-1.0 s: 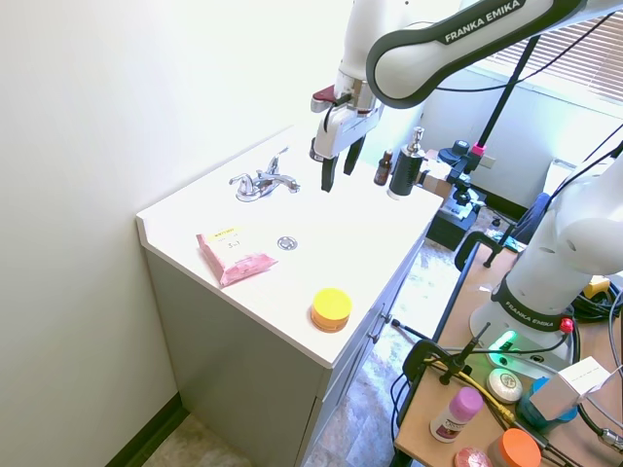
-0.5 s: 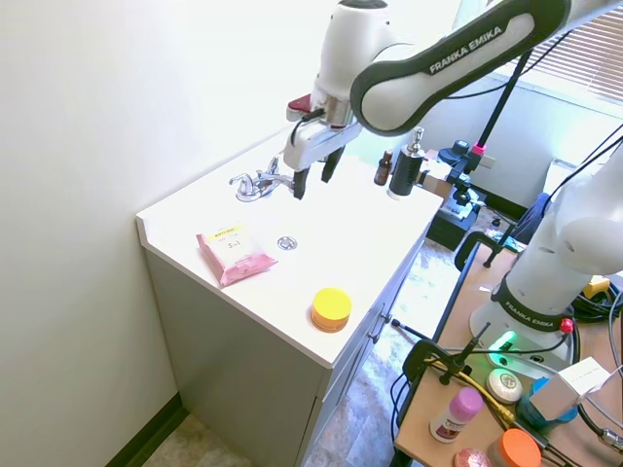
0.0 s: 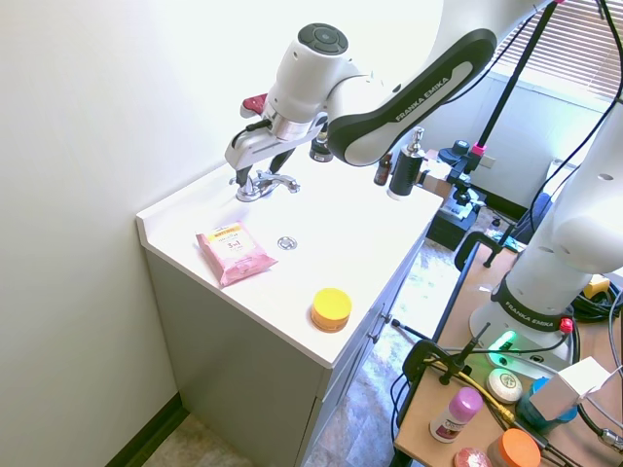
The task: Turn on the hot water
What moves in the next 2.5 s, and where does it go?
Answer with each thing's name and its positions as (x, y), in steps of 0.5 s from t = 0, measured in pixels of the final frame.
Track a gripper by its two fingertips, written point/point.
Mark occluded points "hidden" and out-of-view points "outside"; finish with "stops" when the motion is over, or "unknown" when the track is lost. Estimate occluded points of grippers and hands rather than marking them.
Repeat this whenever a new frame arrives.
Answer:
robot gripper: (240, 186)/(272, 172) (224, 183)/(257, 170) (226, 184)/(258, 172) (234, 189)/(266, 176) (257, 189)/(289, 175) (270, 189)/(301, 175)

